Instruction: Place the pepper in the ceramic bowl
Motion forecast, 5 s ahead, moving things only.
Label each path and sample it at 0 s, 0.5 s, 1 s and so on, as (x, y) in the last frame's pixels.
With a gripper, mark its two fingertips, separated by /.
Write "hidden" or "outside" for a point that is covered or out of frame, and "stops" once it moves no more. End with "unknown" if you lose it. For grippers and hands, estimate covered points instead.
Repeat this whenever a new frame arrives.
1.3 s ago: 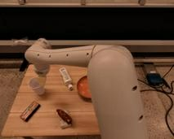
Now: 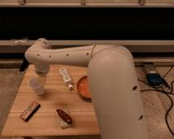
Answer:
dark red pepper: (65, 117) (65, 117) (65, 117) (65, 117) (65, 117) (65, 117) (65, 119) (66, 121) (67, 119) (70, 109) (77, 97)
robot's right gripper: (47, 73)/(44, 88) (47, 73)/(44, 88) (47, 73)/(44, 88) (51, 78)/(47, 94) (53, 93)/(46, 111) (61, 107)/(53, 126) (66, 114)/(57, 132) (66, 119)/(63, 126) (67, 119)/(65, 123) (70, 108)/(68, 112) (79, 92)/(77, 95)

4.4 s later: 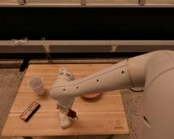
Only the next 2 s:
dark red pepper: (69, 111) (76, 99) (83, 87) (86, 82) (90, 84)
robot's right gripper: (69, 111)/(67, 115) (77, 95)/(75, 99) (85, 81)/(82, 87) (89, 76)/(81, 88) (90, 76)/(83, 88)

